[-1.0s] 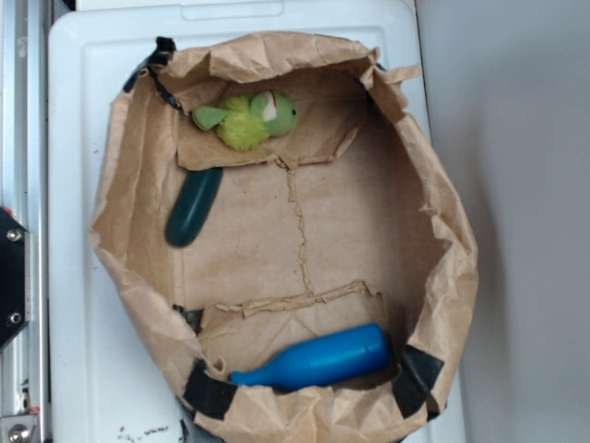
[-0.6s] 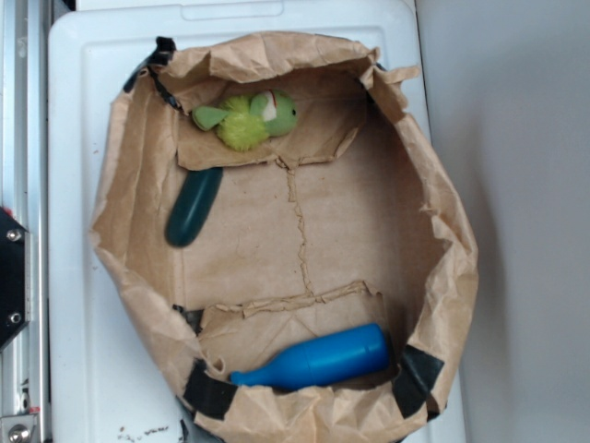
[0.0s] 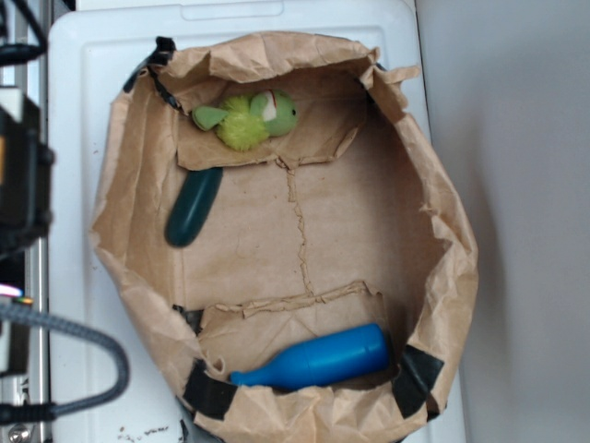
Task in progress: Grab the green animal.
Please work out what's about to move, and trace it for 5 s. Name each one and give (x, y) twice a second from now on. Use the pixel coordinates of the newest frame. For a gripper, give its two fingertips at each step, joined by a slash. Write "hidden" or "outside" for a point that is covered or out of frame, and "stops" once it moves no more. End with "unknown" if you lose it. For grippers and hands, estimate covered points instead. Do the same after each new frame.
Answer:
black robot gripper: outside (141, 174)/(133, 270) (226, 97)/(219, 189) (226, 97)/(219, 189) (226, 97)/(219, 189) (330, 108)/(322, 196) (362, 111)/(353, 197) (323, 99)/(314, 183) (300, 88)/(288, 171) (300, 88)/(288, 171) (279, 85)/(269, 165)

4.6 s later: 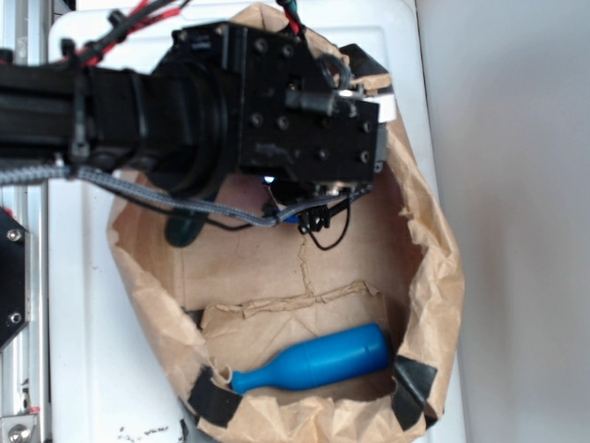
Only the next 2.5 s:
green plush animal: hidden hidden (248, 120) (255, 121) (276, 128) (281, 131)
black robot gripper: (300, 88)/(288, 171) (274, 85)/(265, 163) (264, 86)/(257, 156) (279, 94)/(271, 150) (289, 109)/(283, 146) (284, 113)/(277, 150)

